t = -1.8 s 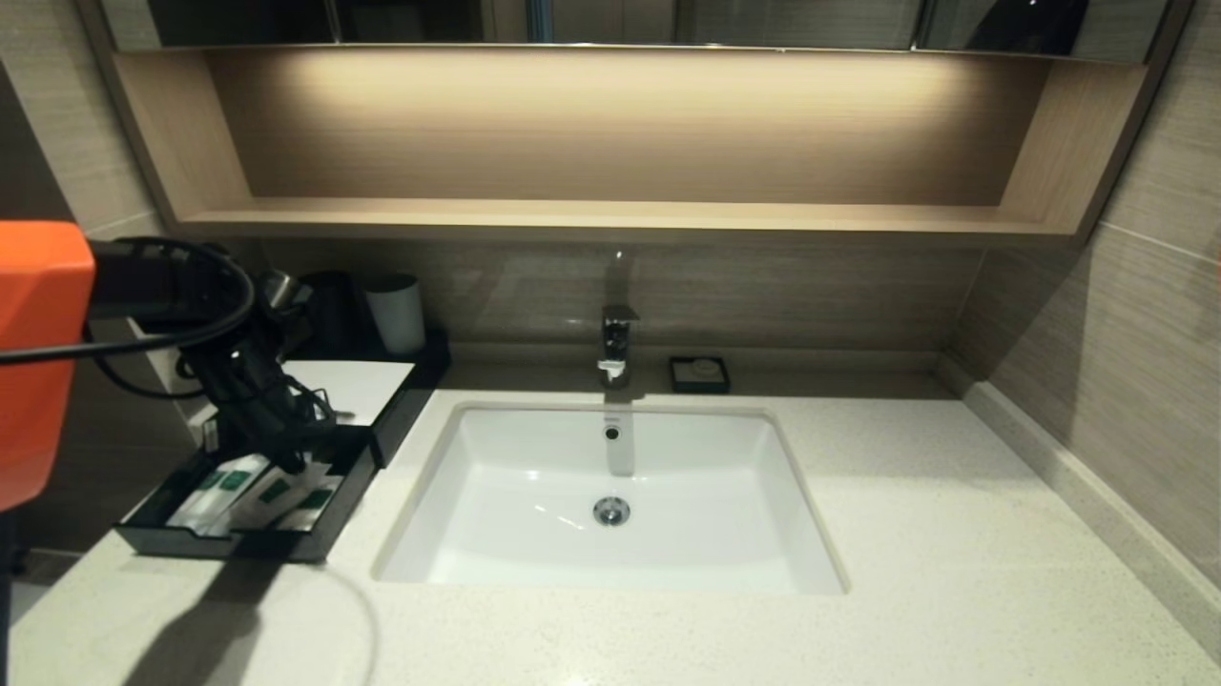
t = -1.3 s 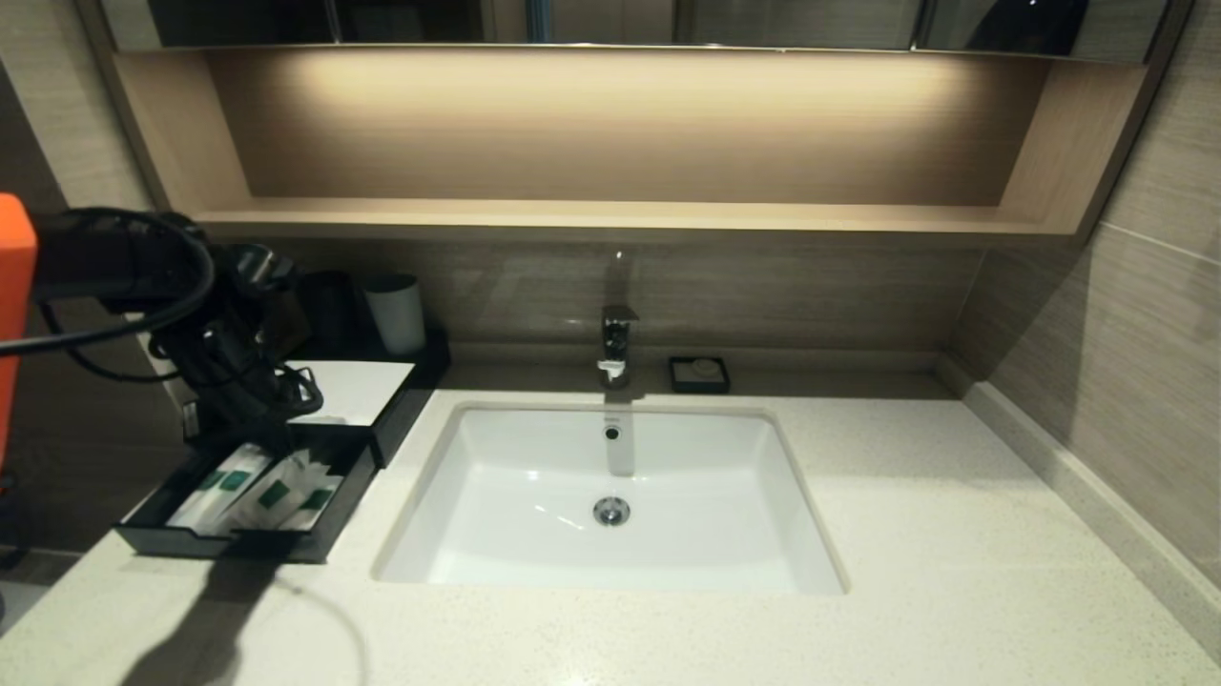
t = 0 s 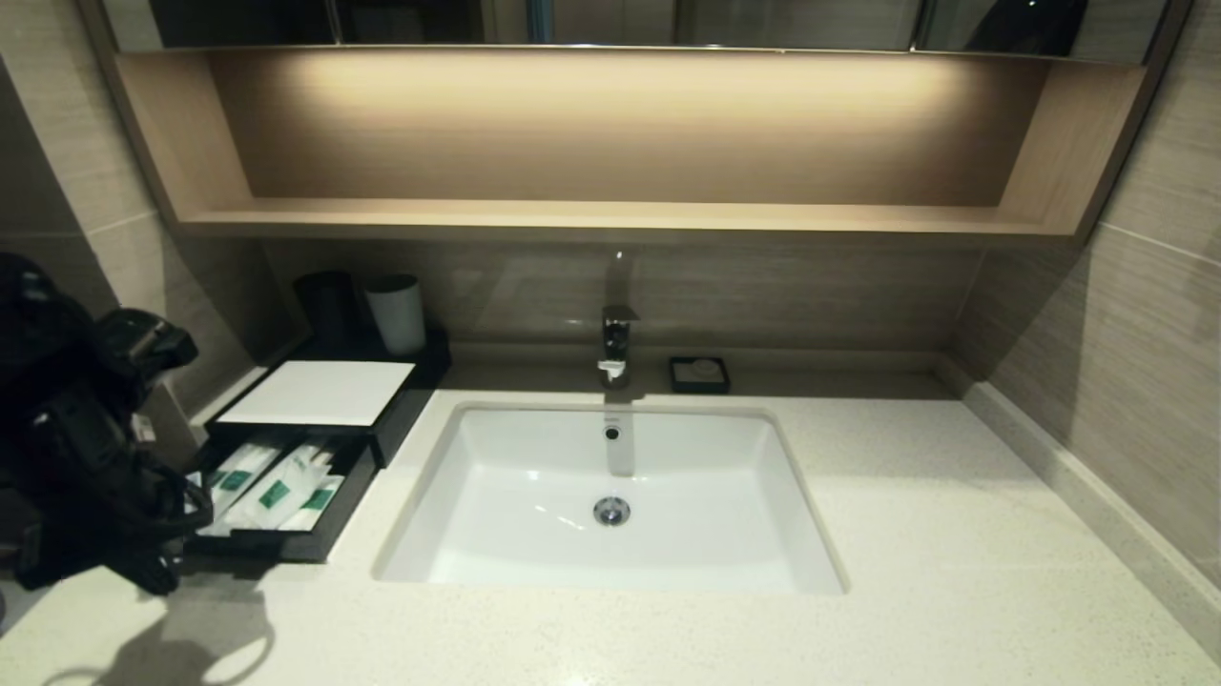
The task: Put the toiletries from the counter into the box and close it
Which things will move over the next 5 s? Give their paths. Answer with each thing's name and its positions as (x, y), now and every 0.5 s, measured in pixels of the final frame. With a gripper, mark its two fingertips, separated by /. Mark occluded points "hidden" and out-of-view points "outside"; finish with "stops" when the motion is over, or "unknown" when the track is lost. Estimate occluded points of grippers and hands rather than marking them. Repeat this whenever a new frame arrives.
black box drawer: (256, 488) (256, 488) (256, 487) (259, 483) (262, 479) (270, 470) (280, 458) (289, 447) (298, 437) (306, 427) (313, 419)
robot's left gripper: (163, 588)/(167, 587) (202, 595)/(205, 594) (226, 581)/(229, 580) (243, 565)/(246, 564) (258, 547)/(260, 546) (264, 527)/(267, 526) (271, 513)/(274, 512) (283, 499)/(286, 498) (293, 482)/(295, 481) (306, 471)/(308, 470) (313, 463)/(315, 461)

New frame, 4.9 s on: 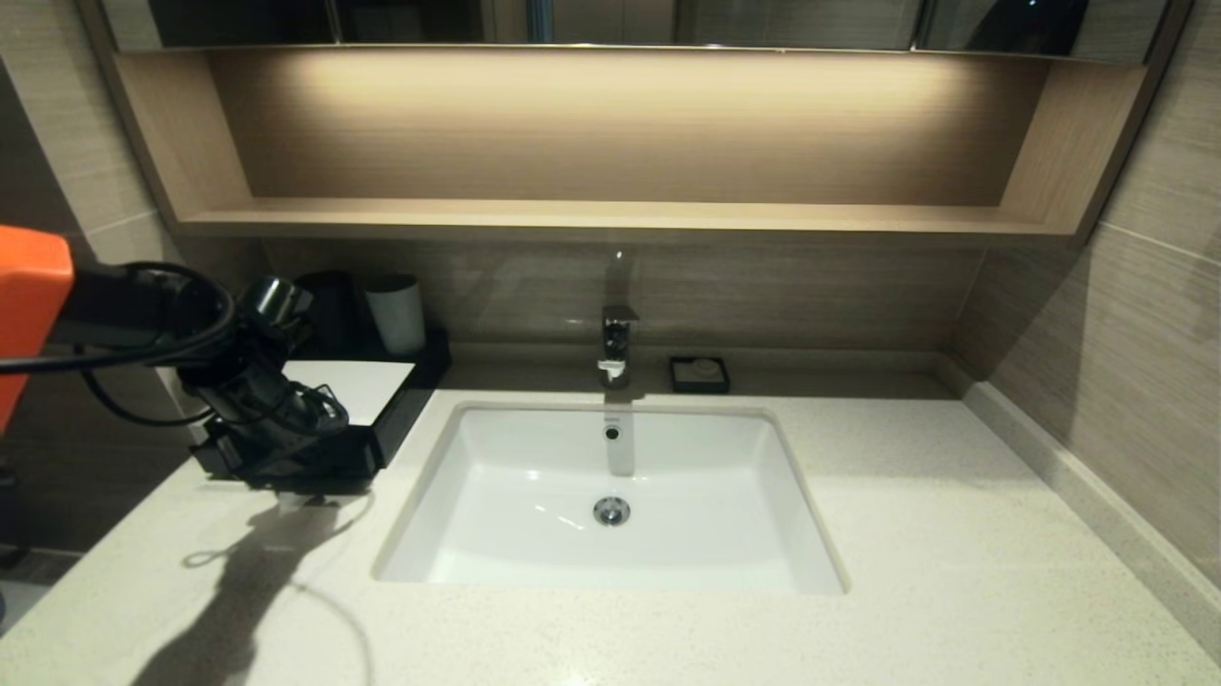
robot's left gripper: (313, 463)/(315, 461) (316, 459)/(318, 458) (319, 448)/(321, 447) (321, 439)/(323, 438) (318, 436)/(320, 435) (292, 430)/(294, 428) (240, 419)/(243, 418) (180, 395)/(183, 394) (125, 416)/(129, 416) (49, 510)/(53, 510) outside

